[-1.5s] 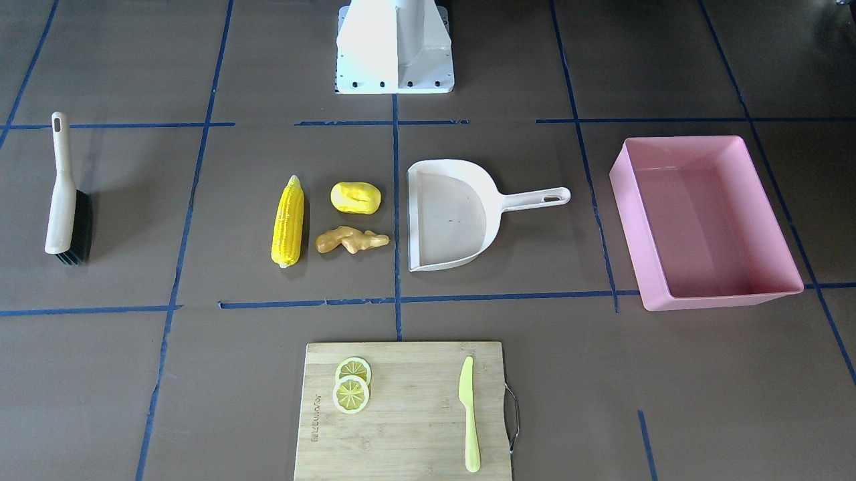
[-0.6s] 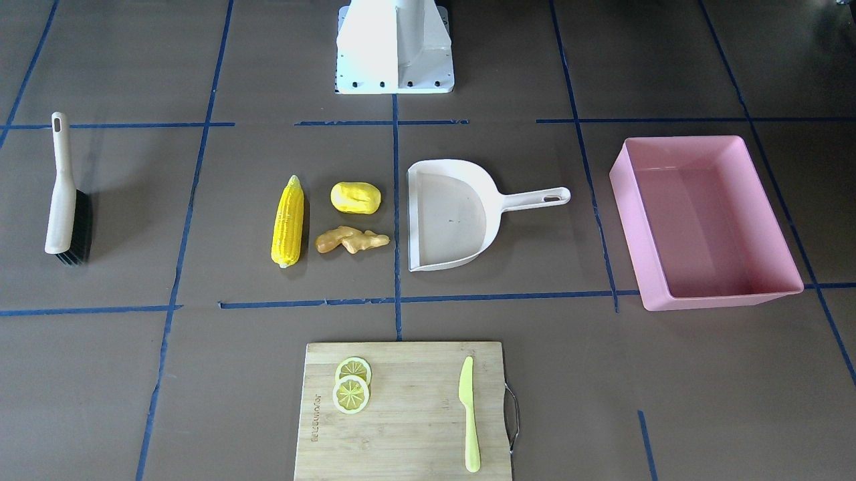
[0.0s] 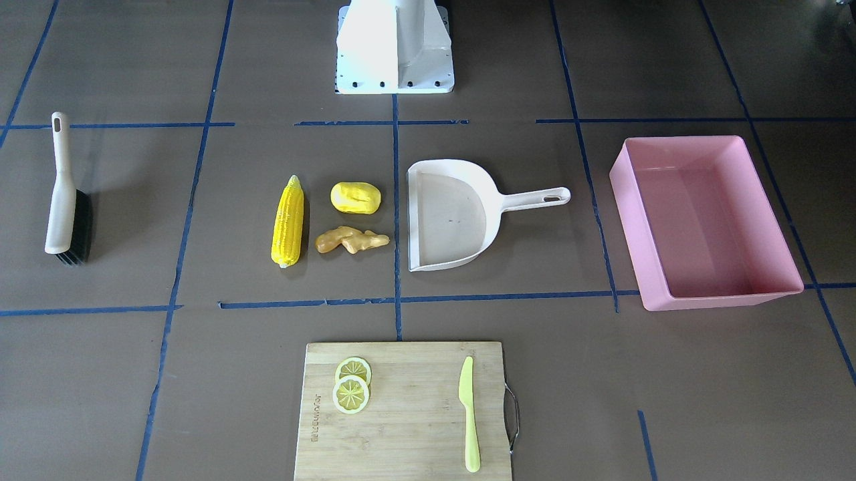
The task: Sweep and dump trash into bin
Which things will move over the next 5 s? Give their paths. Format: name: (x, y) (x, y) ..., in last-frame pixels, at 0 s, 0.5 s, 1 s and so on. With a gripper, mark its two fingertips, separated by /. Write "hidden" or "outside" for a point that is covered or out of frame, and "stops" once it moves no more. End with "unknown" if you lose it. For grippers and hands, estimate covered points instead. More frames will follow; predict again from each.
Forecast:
robot's left gripper: outside outside outside outside outside outside outside outside outside outside/(829, 184) (740, 236)/(695, 196)
robot's right gripper: outside (42, 180)/outside (85, 175)/(31, 180) (91, 168)/(40, 173) (94, 162)/(45, 167) (89, 164)/(55, 168) (82, 165)/(68, 167) (84, 168)/(70, 170) (85, 173)/(71, 174) stops

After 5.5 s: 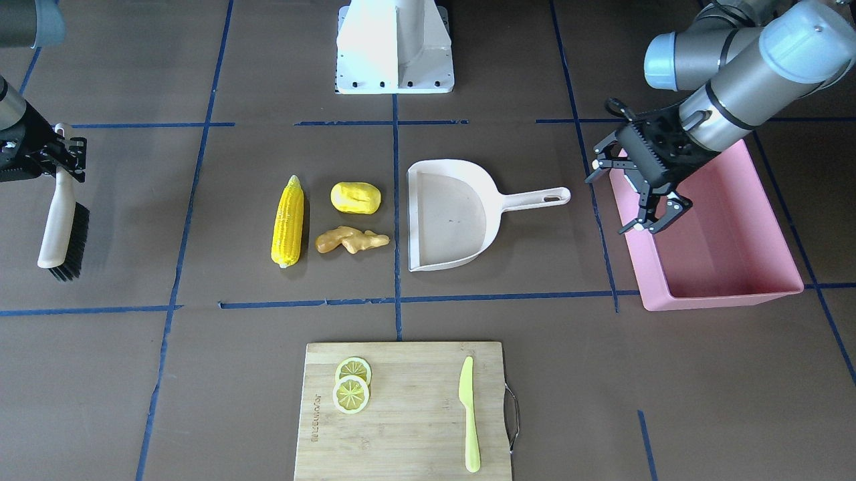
robot's left gripper: (622, 234)/(590, 187) (548, 224)/(527, 181) (525, 221)/(511, 182) (514, 216)/(503, 178) (513, 221)/(502, 183) (512, 227)/(500, 190) (511, 227)/(502, 198) (507, 221)/(503, 208) (509, 223)/(507, 209) (505, 223)/(502, 210) (498, 225)/(496, 211)

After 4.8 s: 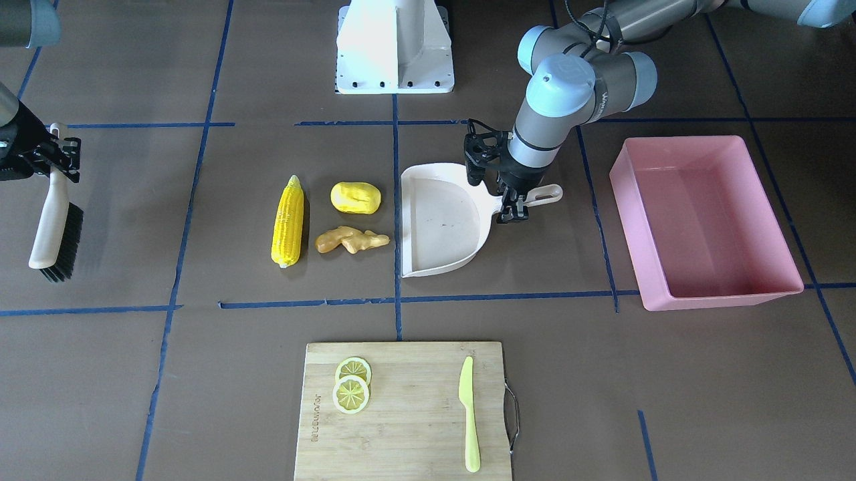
white brush with black bristles: (55, 219) (74, 225) (112, 227) (192, 224) (241, 220) (271, 215) (286, 206) (301, 202) (315, 200) (333, 197) (359, 196)
yellow corn cob: (288, 223) (288, 223) (288, 223) (288, 223) (294, 223) (303, 222) (314, 221) (326, 220) (338, 220) (354, 220) (380, 221)
yellow potato: (356, 198) (356, 198) (356, 198) (356, 198) (356, 198) (356, 198) (356, 198) (365, 198) (377, 198) (392, 197) (416, 195)
ginger root: (350, 240) (350, 240) (350, 240) (350, 240) (351, 240) (353, 240) (362, 239) (373, 236) (383, 232) (397, 230) (419, 232)
robot's right gripper: (79, 179)/(65, 180) (84, 181)/(70, 182) (133, 192)/(119, 192) (208, 180)/(194, 181) (257, 174)/(243, 175) (283, 169)/(270, 169) (301, 161)/(288, 161) (318, 154)/(306, 153) (335, 152)/(322, 150) (352, 154)/(339, 152) (380, 154)/(368, 153)

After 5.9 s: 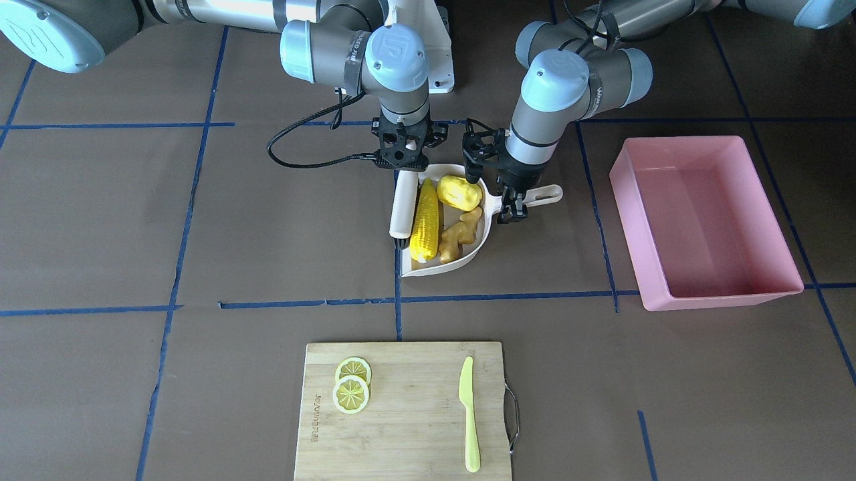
white brush with black bristles: (405, 194) (401, 195) (397, 196) (374, 194) (332, 189) (290, 185) (290, 181) stops
white dustpan: (455, 216) (455, 216) (455, 216) (455, 216) (455, 216) (455, 216) (457, 218) (465, 218) (474, 218) (481, 216) (485, 211)
yellow corn cob: (425, 223) (424, 224) (423, 224) (422, 224) (420, 224) (417, 224) (421, 226) (429, 227) (439, 228) (447, 227) (452, 222)
yellow potato: (459, 192) (460, 192) (462, 191) (463, 191) (463, 190) (463, 190) (465, 191) (471, 193) (477, 195) stops
ginger root: (459, 234) (459, 233) (459, 233) (459, 232) (459, 232) (459, 232) (462, 234) (471, 234) (481, 234) (490, 233) (498, 228)
robot's left gripper: (501, 225)/(499, 211) (500, 225)/(498, 211) (500, 225)/(498, 211) (500, 225)/(498, 211) (500, 225)/(498, 211) (500, 224)/(498, 210) (502, 224)/(500, 210) (507, 225)/(505, 212) (514, 226)/(511, 212) (531, 221)/(527, 207) (542, 216)/(537, 200)
robot's right gripper: (423, 149)/(410, 148) (432, 148)/(420, 147) (424, 152)/(411, 151) (397, 148)/(384, 148) (322, 145)/(308, 145) (294, 142)/(280, 143) (296, 140)/(282, 141) (295, 136)/(281, 136) stops

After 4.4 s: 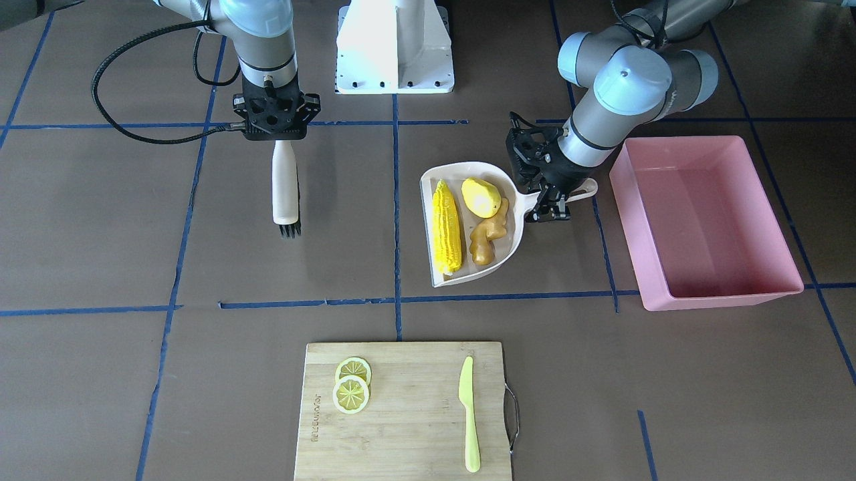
white brush with black bristles: (285, 174) (288, 176) (290, 178) (289, 180) (285, 183) (283, 186) (282, 189) stops
white dustpan: (480, 218) (484, 213) (488, 207) (530, 197) (616, 183) (704, 177) (754, 180) (741, 195) (737, 204) (744, 204) (753, 202)
yellow corn cob: (445, 228) (450, 223) (455, 218) (500, 207) (591, 192) (688, 187) (742, 190) (727, 205) (717, 214) (714, 215) (708, 219)
yellow potato: (481, 196) (481, 193) (480, 190) (522, 180) (611, 163) (703, 155) (755, 157) (742, 173) (737, 181) stops
ginger root: (488, 234) (496, 230) (503, 225) (547, 217) (632, 204) (723, 197) (773, 197) (761, 210) (756, 218) stops
robot's left gripper: (528, 223)/(524, 208) (538, 219)/(533, 203) (542, 210)/(536, 194) (568, 203)/(561, 186) (667, 186)/(659, 169) (776, 178)/(766, 162) (813, 179)/(801, 164) (794, 195)/(783, 181) (784, 201)/(775, 187) (791, 203)/(782, 189) (820, 198)/(811, 183)
robot's right gripper: (293, 132)/(279, 132) (293, 133)/(279, 134) (298, 136)/(284, 137) (297, 140)/(283, 141) (294, 145)/(279, 146) (289, 151)/(275, 152) stops

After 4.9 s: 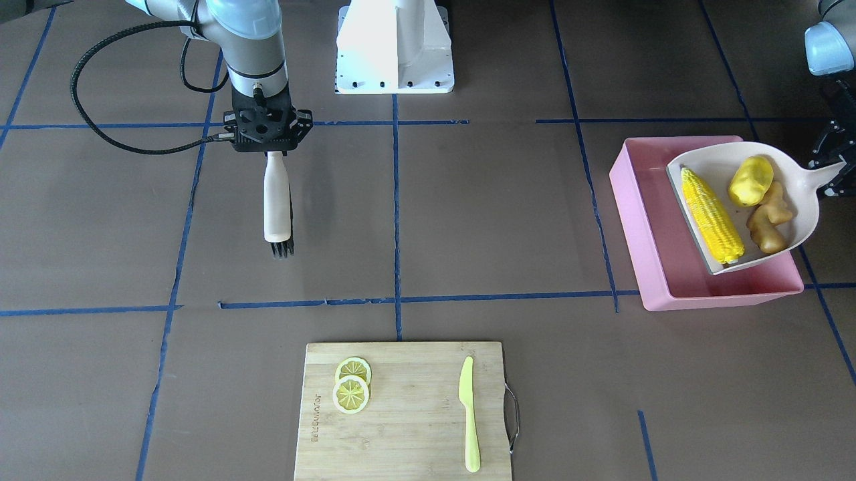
white brush with black bristles: (277, 190) (276, 190) (276, 190) (273, 192) (269, 197) (264, 203) (256, 207) (251, 208) stops
white dustpan: (749, 203) (771, 198) (793, 194) (774, 190) (708, 187) (641, 184) (569, 180) (513, 184) (474, 196) (461, 198) (453, 199)
yellow corn cob: (712, 216) (691, 231) (670, 245) (659, 253) stops
yellow potato: (750, 180) (709, 179) (667, 177) (645, 176) hidden hidden (645, 176) stops
ginger root: (769, 218) (729, 218) (689, 218) (667, 218) stops
robot's left gripper: (813, 198)/(804, 184) (837, 197)/(829, 182) outside outside (815, 183)/(806, 166) (725, 188)/(716, 171) (624, 183)/(619, 167) (553, 188)/(549, 174) (516, 204)/(513, 191) (499, 207)/(497, 193) (493, 207)/(491, 193)
robot's right gripper: (286, 152)/(271, 153) (285, 152)/(270, 153) (285, 153)/(270, 153) (283, 154)/(269, 154) (279, 160)/(264, 161) (274, 164)/(259, 165) (268, 167)/(253, 168) (263, 170)/(248, 171) stops

